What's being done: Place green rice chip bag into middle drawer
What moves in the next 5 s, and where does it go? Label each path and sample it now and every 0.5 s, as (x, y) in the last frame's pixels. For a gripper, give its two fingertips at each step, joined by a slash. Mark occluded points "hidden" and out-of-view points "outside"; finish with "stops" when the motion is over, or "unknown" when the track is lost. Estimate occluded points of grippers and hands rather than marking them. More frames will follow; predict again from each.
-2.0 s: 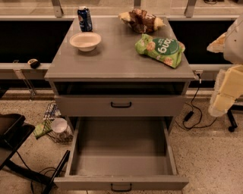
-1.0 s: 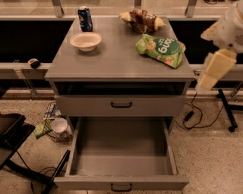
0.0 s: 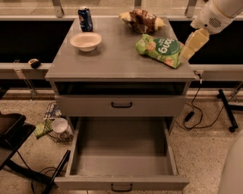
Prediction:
green rice chip bag: (161, 50) (161, 50) (161, 50) (161, 50) (160, 50) (160, 50) (159, 50) (164, 49) (179, 45) (206, 31) (232, 11)
robot gripper: (182, 61)/(181, 52) (178, 59)/(177, 50) (169, 56)/(169, 46) (161, 59)/(161, 47) (159, 59)/(160, 49) (158, 59)/(160, 51) (158, 59)/(159, 52) (163, 58)/(164, 50) (178, 55)/(179, 47) (202, 43)/(205, 33) (224, 30)/(229, 17)

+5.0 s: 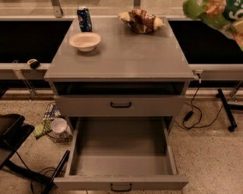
green rice chip bag: (232, 11) (223, 43) (213, 90) (205, 106) (193, 114) (163, 133) (141, 143) (128, 148) (124, 150) (124, 149) (136, 154)
robot gripper: (224, 30)/(229, 17) (220, 65)/(226, 50) (213, 108)/(218, 90) (204, 122)/(209, 102) (194, 130)/(199, 110) (164, 147)/(168, 131) (143, 155)/(145, 142) (130, 159)/(132, 147) (126, 160)/(127, 148) (125, 159)/(127, 145) (126, 161)/(129, 144)

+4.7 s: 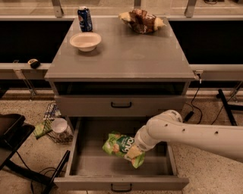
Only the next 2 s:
green rice chip bag: (124, 148) (142, 157) (148, 160) stops
robot gripper: (126, 158)/(127, 143) (126, 163)/(129, 145) (126, 165)/(130, 145) (129, 161)/(133, 142) (139, 152)/(140, 135)

